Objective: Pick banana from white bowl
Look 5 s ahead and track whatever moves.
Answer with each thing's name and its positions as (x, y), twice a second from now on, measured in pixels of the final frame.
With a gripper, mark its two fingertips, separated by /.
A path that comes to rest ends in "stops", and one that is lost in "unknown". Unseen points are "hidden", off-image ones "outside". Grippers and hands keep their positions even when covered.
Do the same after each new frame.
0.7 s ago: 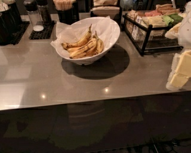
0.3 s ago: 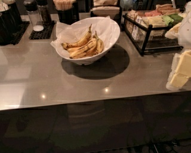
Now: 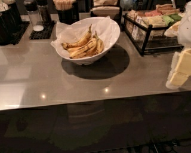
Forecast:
robot gripper: (165, 34)/(170, 87) (138, 24)/(155, 70) (107, 17)/(134, 56) (83, 14)/(113, 50) (74, 14)/(102, 47) (73, 14)/(98, 45) (71, 14)/(93, 43) (72, 18)/(91, 44) (71, 22)/(91, 49) (72, 28)/(90, 53) (74, 30)/(90, 55)

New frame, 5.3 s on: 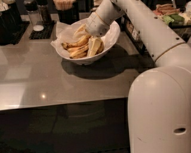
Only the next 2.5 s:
ripe brown-streaked banana: (84, 49) (83, 49) (81, 47) (80, 43) (81, 37) (81, 36)
robot gripper: (73, 38)/(89, 58) (74, 41)/(87, 58) (76, 44)/(82, 53) (76, 39)/(81, 49) (76, 31)/(81, 44) (78, 29)/(82, 45)

